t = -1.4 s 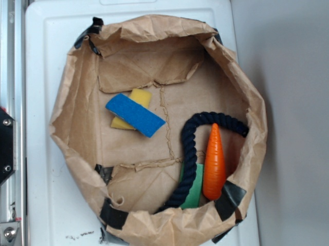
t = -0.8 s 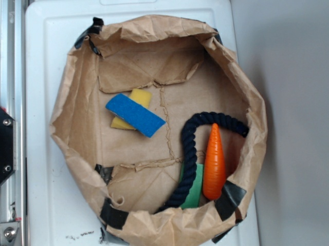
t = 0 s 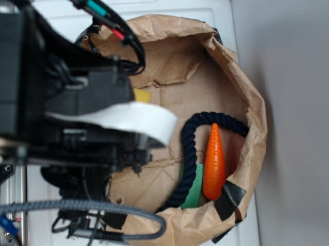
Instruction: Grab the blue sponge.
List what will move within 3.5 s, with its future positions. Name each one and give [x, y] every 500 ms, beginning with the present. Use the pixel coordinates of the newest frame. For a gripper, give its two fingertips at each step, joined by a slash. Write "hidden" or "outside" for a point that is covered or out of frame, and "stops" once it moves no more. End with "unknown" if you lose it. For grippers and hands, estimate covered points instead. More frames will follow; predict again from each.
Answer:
blue sponge: hidden hidden hidden [135, 116] [134, 117] [123, 112] [114, 102] [114, 96]
black robot gripper: [93, 95]/[93, 151] [115, 96]/[112, 148] [137, 97]/[131, 144] [153, 100]/[146, 139] [147, 112]/[141, 131] [136, 111]/[131, 123] [132, 103]/[126, 115] [139, 91]/[134, 107]

